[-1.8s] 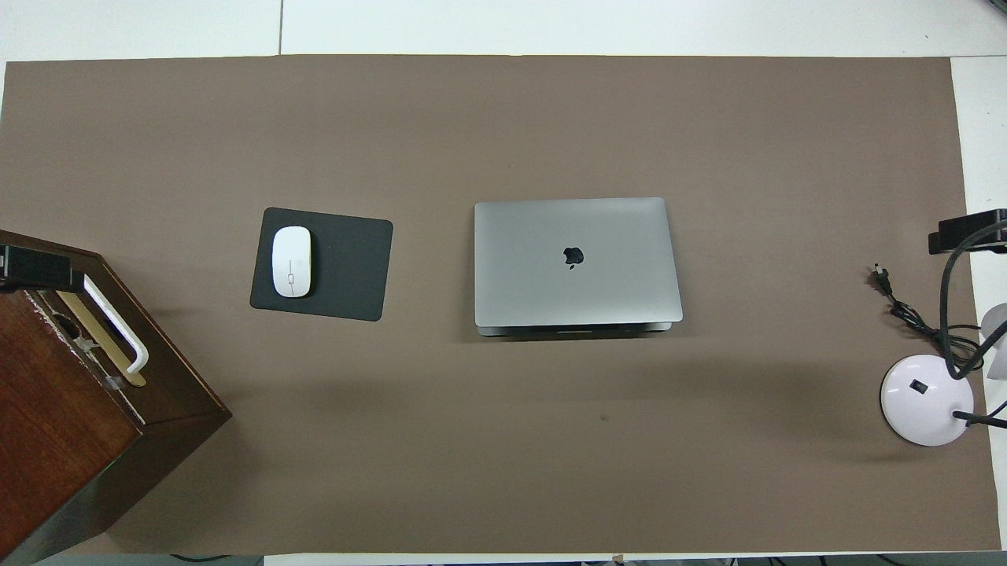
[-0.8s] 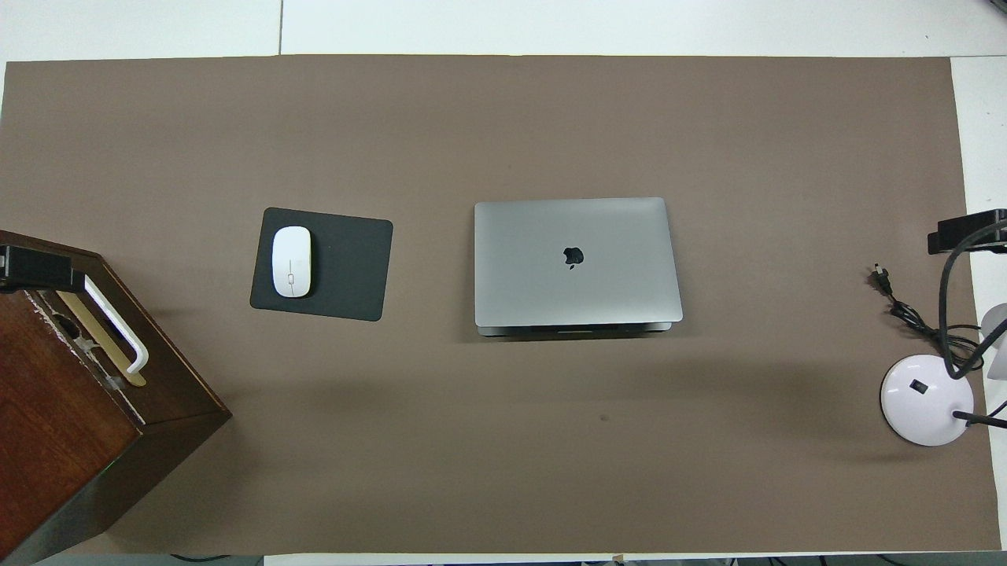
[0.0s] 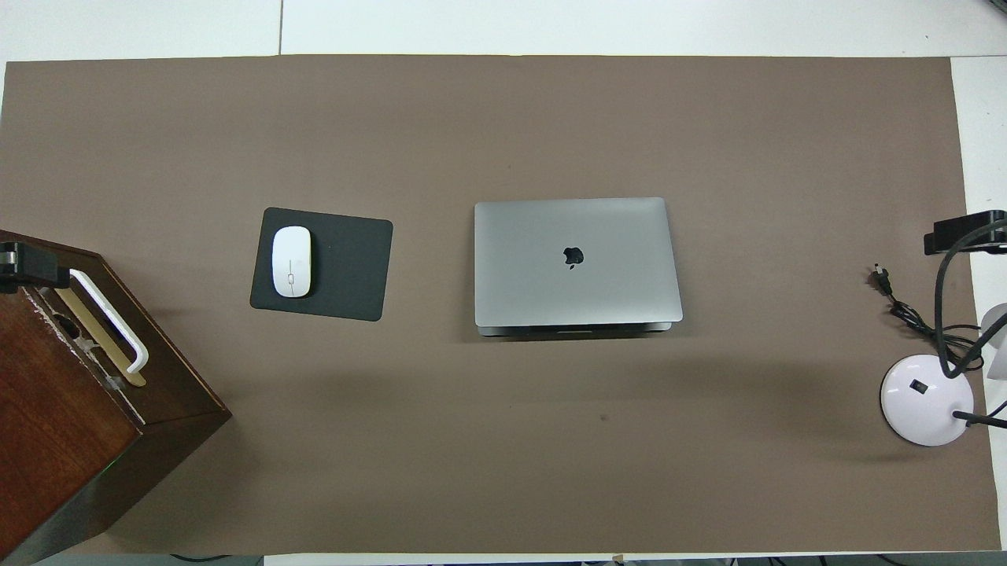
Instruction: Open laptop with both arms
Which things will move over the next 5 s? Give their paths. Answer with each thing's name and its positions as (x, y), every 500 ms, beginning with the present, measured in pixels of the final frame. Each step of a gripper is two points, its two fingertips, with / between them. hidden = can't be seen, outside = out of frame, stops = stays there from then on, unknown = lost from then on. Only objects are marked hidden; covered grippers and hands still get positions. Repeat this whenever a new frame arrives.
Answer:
robot's left gripper: (60, 276)/(8, 282) (30, 258)/(30, 258) (22, 205)/(21, 206) (112, 216)/(111, 216) (220, 287)/(219, 287) (297, 310)/(296, 310) (383, 325)/(382, 325) (423, 338)/(422, 338) (448, 351)/(448, 351) (487, 361)/(487, 361) (500, 355)/(500, 355)
robot's right gripper: outside/(932, 243) (1002, 244)/(918, 241) (915, 259)/(844, 245) (802, 295)/(740, 273) (681, 312)/(632, 282) (615, 344)/(584, 300) (607, 351)/(589, 298) (598, 342)/(583, 292) (596, 334)/(583, 288) (595, 335)/(583, 289) (591, 339)/(578, 294)

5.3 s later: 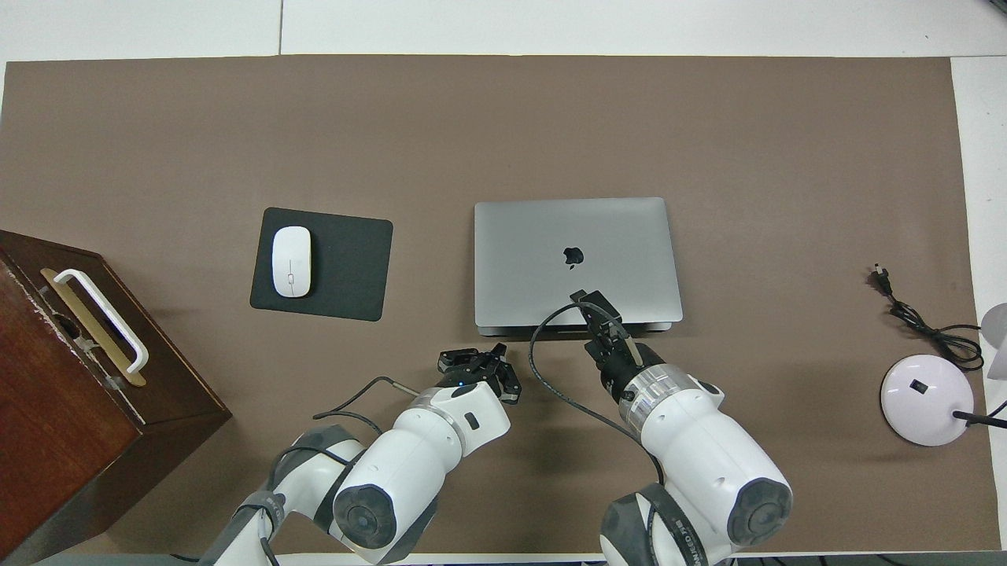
robot's left gripper: (503, 347)/(503, 346) (499, 336)/(499, 335) (501, 334)/(501, 333) (500, 332)/(500, 332) (499, 329)/(498, 329) (497, 327)/(497, 327) (493, 317)/(493, 317) (487, 305)/(486, 305) stops
robot's right gripper: (589, 340)/(576, 295) (586, 333)/(574, 289) (583, 326)/(570, 282) (582, 325)/(569, 280) (581, 323)/(568, 278) (575, 313)/(562, 268) (573, 305)/(559, 257) (570, 301)/(556, 252) (570, 295)/(556, 245) (567, 268)/(553, 215) (563, 259)/(547, 204)

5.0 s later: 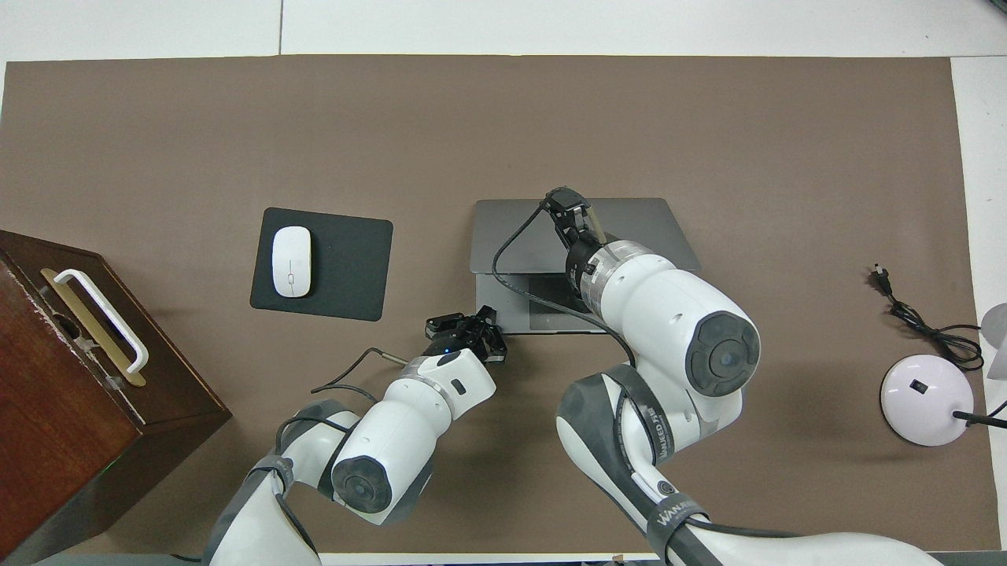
silver laptop: (579, 266) (579, 266) (578, 265) (577, 260) (577, 254) stops
robot's right gripper: (562, 259)/(546, 203) (561, 238)/(542, 180) (565, 216)/(542, 157) (580, 198)/(554, 138) (589, 182)/(560, 122) (595, 169)/(565, 110) (599, 164)/(566, 106) (607, 166)/(571, 109) (610, 168)/(572, 112) (617, 179)/(573, 128) (650, 191)/(598, 146)

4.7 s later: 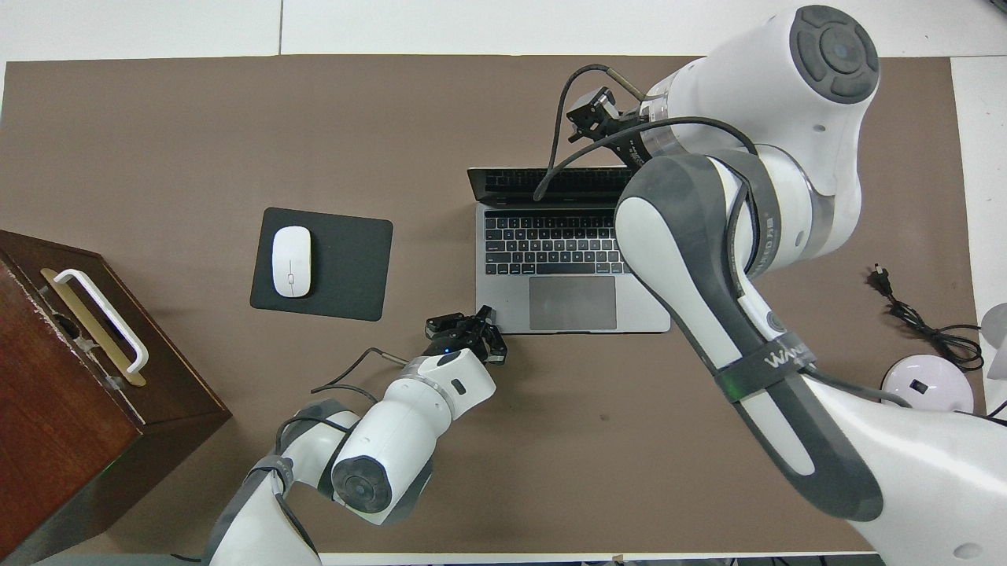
robot's left gripper: (488, 308)/(488, 308) (488, 307)/(488, 307) (488, 293)/(488, 293) (470, 277)/(470, 277) (438, 265)/(437, 265) (368, 251)/(367, 251) (251, 265)/(251, 265) (118, 270)/(117, 270) (15, 268)/(5, 267) (21, 247)/outside (49, 227)/outside
robot's right gripper: (624, 186)/(577, 138) (654, 197)/(600, 153) (727, 206)/(660, 176) (854, 177)/(774, 179) (1002, 157)/(915, 180) outside/(962, 188) outside/(960, 191) outside/(949, 201) outside/(938, 244) outside/(934, 248) outside/(932, 250)

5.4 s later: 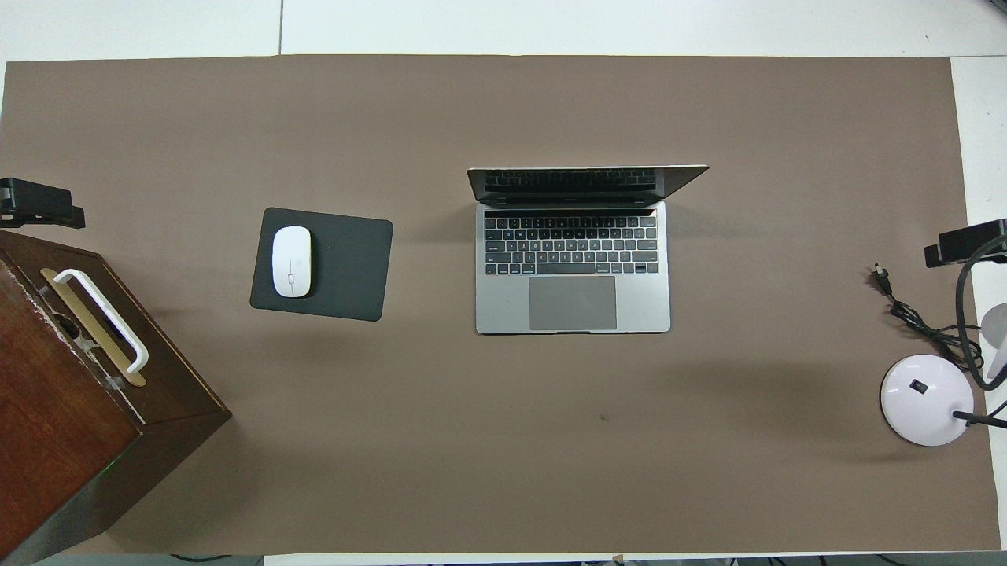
robot's left gripper: (72, 216)/outside (67, 212)/outside (74, 212)/outside (99, 210)/(16, 220) (89, 211)/(5, 222) (90, 213)/(7, 224) (93, 213)/(10, 224) (104, 212)/(21, 221) (109, 228)/(25, 237) (109, 235)/(26, 244) (108, 236)/(24, 246)
robot's right gripper: outside/(932, 256) outside/(930, 270) outside/(950, 279) outside/(953, 279) outside/(955, 279) outside/(955, 279) outside/(952, 278) stops

